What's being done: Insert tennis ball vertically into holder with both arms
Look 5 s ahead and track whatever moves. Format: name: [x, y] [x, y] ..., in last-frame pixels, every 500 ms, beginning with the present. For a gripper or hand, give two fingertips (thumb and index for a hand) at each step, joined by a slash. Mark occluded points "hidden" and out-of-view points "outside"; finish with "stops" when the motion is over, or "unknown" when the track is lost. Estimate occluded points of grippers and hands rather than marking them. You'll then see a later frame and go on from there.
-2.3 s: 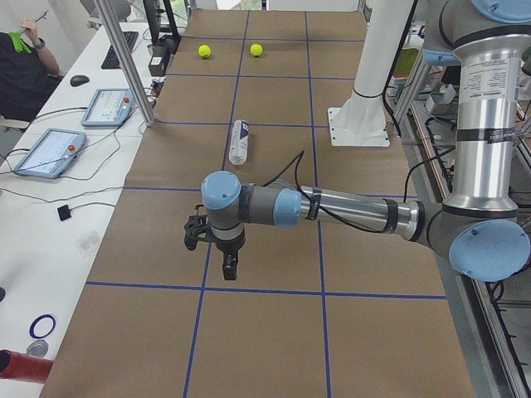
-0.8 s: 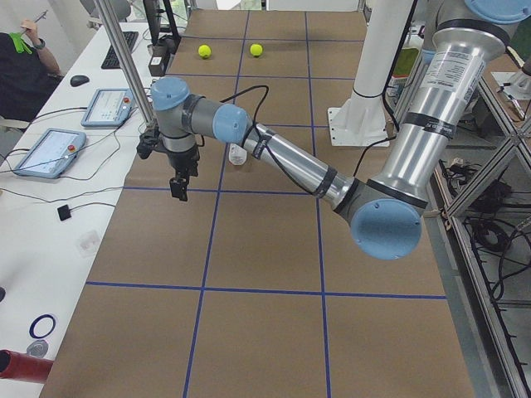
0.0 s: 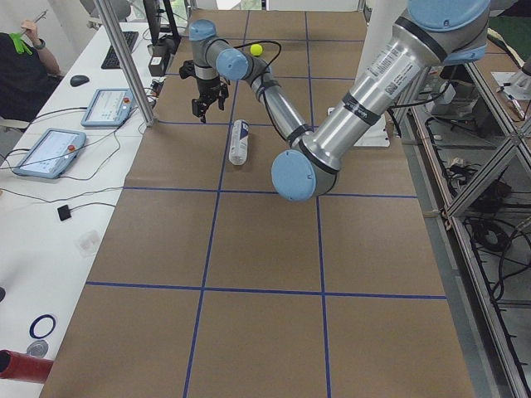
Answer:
green-handled reacher stick: [27, 32] [27, 31] [27, 31] [27, 31] [27, 34] [27, 37] [27, 40] [27, 42] [30, 43] [37, 42] [35, 46]
human hand on the right: [25, 24]/[22, 27] [25, 24]/[22, 27] [25, 25]/[22, 27] [25, 25]/[22, 27] [25, 27]/[21, 29] [26, 30]/[21, 31] [29, 45]/[24, 46] [32, 59]/[28, 61] [37, 69]/[32, 72] [42, 69]/[38, 71] [45, 73]/[41, 76]
human hand on the left: outside outside outside outside outside [39, 86]/[44, 93] [41, 91]/[46, 96] [43, 95]/[47, 99] stops
robot's left gripper: [207, 120]/[225, 111] [225, 109]/[240, 110] [232, 99]/[245, 100] [236, 97]/[248, 96] [232, 97]/[249, 97] [234, 99]/[251, 99] [237, 100]/[254, 100] [236, 105]/[252, 105] [234, 111]/[249, 112] [232, 114]/[248, 117] [230, 120]/[248, 122]

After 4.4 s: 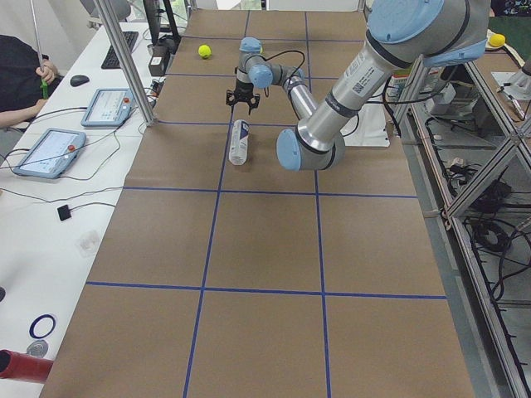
clear tennis ball can: [239, 142] [239, 142] [239, 142] [239, 142] [239, 142] [238, 129] [238, 115] [231, 102] [226, 94] [229, 99] [231, 104]
green-handled reacher stick: [37, 41] [35, 45] [39, 46] [43, 46] [47, 46] [53, 45] [59, 43] stops
human hand on the right: [41, 68]/[37, 70] [45, 72]/[40, 76] [45, 74]/[41, 77] [46, 75]/[41, 78] [46, 75]/[41, 79] [49, 76]/[46, 80] [52, 77]/[53, 81] stops
robot's left gripper: [232, 114]/[248, 116] [230, 119]/[248, 122] [231, 121]/[249, 124] [233, 125]/[251, 127] [232, 127]/[250, 129] [233, 126]/[248, 128] [229, 102]/[244, 104] [220, 69]/[234, 69] [214, 76]/[228, 71] [221, 86]/[234, 78] [221, 91]/[234, 84]

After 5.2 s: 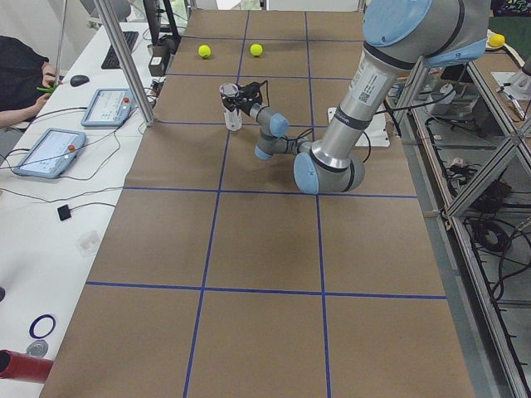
robot's left gripper: [222, 93]/[235, 86] [225, 96]/[238, 88] [223, 96]/[239, 87] [224, 87]/[240, 77] [220, 77]/[237, 68] [224, 95]/[239, 83] [231, 123]/[245, 109] [235, 132]/[246, 118] [239, 130]/[249, 116] [238, 134]/[249, 120] [238, 135]/[249, 121]
robot's right gripper: [262, 8]/[262, 3] [262, 8]/[262, 3] [262, 8]/[262, 3] [262, 8]/[262, 3] [260, 6]/[259, 1] [257, 5]/outside [258, 10]/[257, 2] [255, 19]/[256, 11] [254, 34]/[255, 26] [254, 44]/[254, 36] [255, 49]/[254, 41]

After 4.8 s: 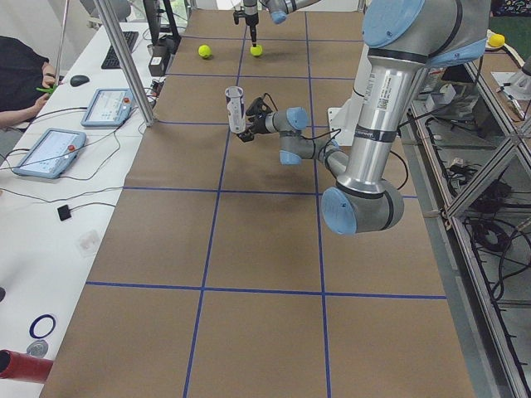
yellow tennis ball: [256, 50] [256, 50] [256, 50] [254, 48] [250, 45] [245, 45] [240, 46] [235, 47] [233, 48] stops
robot's left gripper: [238, 135]/[249, 121] [238, 135]/[249, 121] [238, 135]/[249, 121] [238, 135]/[249, 121] [238, 134]/[248, 120] [239, 131]/[249, 118] [243, 125]/[252, 114] [241, 121]/[251, 109] [239, 121]/[248, 109] [233, 122]/[242, 110] [232, 121]/[241, 109]
robot's right gripper: [255, 47]/[254, 39] [255, 52]/[254, 44] [256, 54]/[255, 46] [256, 54]/[255, 48] [252, 49]/[251, 44] [242, 48]/[242, 44] [235, 48]/[236, 44] [232, 50]/[234, 47] [231, 53]/[234, 49] stops

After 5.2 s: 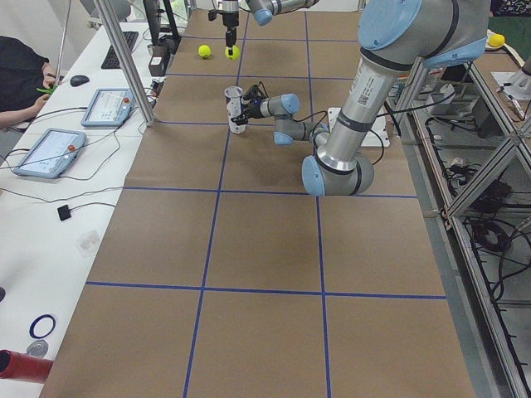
yellow tennis ball: [232, 52] [231, 54] [232, 57] [233, 60] [235, 65] [236, 71] [236, 76] [232, 78] [228, 80] [230, 87] [234, 99]
green-handled reacher stick: [62, 43] [46, 45] [37, 45] [28, 44] [24, 45] [24, 47] [24, 51] [21, 58] [19, 65] [16, 69] [14, 73]
human hand on the right: [54, 77]/[56, 81] [49, 78]/[44, 81] [48, 79]/[43, 83] [47, 80]/[43, 84] [48, 82]/[44, 87] [51, 84]/[48, 90] [54, 85]/[52, 90] [57, 83]/[56, 88] [61, 81]/[59, 86] stops
human hand on the left: [46, 95]/[50, 97] [44, 96]/[48, 99] [45, 96]/[48, 99] [45, 97]/[49, 99] [45, 98]/[48, 101] [44, 102]/[46, 105] [42, 105]/[44, 108] [40, 107]/[42, 111] [39, 110]/[40, 114] [36, 114]/[37, 118] [34, 118]/[34, 122]
robot's right gripper: [231, 56]/[233, 53] [229, 58]/[232, 55] [229, 61]/[232, 59] [231, 63]/[234, 61] [232, 68]/[237, 66] [235, 76]/[239, 73] [230, 80]/[234, 78] [225, 83]/[229, 80] stops

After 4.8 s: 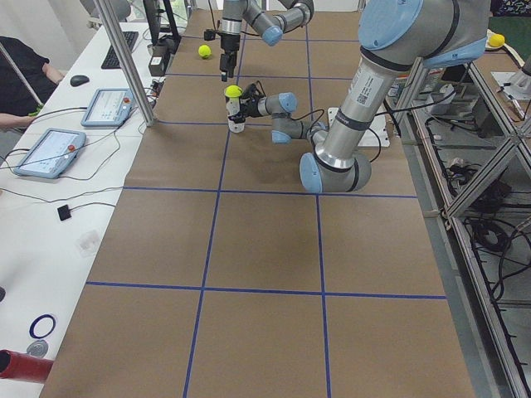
yellow tennis ball: [233, 93] [235, 110] [236, 125] stops
green-handled reacher stick: [15, 70] [12, 79] stops
human hand on the left: [35, 117]/[36, 120] [32, 120]/[32, 125] [29, 124]/[28, 129] stops
robot's right gripper: [224, 82]/[230, 79] [222, 79]/[228, 75] [211, 64]/[215, 59] [209, 48]/[209, 40] [210, 42]/[208, 33] [207, 45]/[205, 35] [206, 48]/[204, 37] [204, 55]/[202, 44] stops

